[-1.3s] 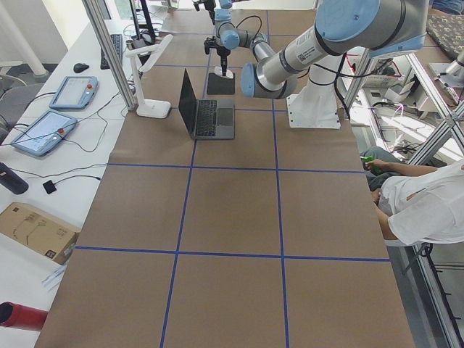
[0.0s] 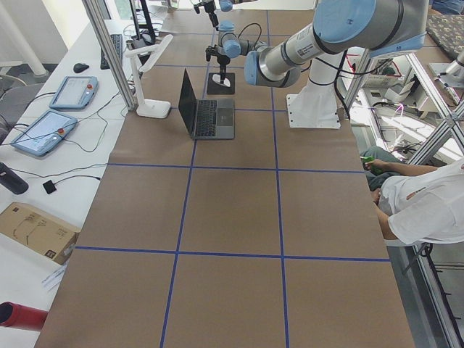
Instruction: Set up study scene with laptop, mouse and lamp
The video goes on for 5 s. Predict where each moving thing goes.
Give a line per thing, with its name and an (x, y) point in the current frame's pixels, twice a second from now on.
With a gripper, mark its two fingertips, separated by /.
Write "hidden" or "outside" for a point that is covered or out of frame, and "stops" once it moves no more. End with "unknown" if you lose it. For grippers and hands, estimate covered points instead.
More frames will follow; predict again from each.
robot's left gripper: (222, 84)/(222, 78) (221, 82)/(222, 73) (220, 80)/(221, 70) (222, 105)/(225, 93) (211, 145)/(218, 132) (196, 190)/(205, 171) (188, 219)/(199, 197) (194, 230)/(203, 207) (200, 236)/(209, 213) stops
robot's right gripper: (219, 31)/(216, 28) (219, 31)/(216, 28) (218, 31)/(215, 28) (217, 30)/(214, 26) (217, 24)/(215, 19) (218, 22)/(217, 17) (218, 23)/(217, 18) (217, 23)/(217, 18) (217, 27)/(216, 22) (212, 23)/(211, 18) (210, 21)/(209, 16)

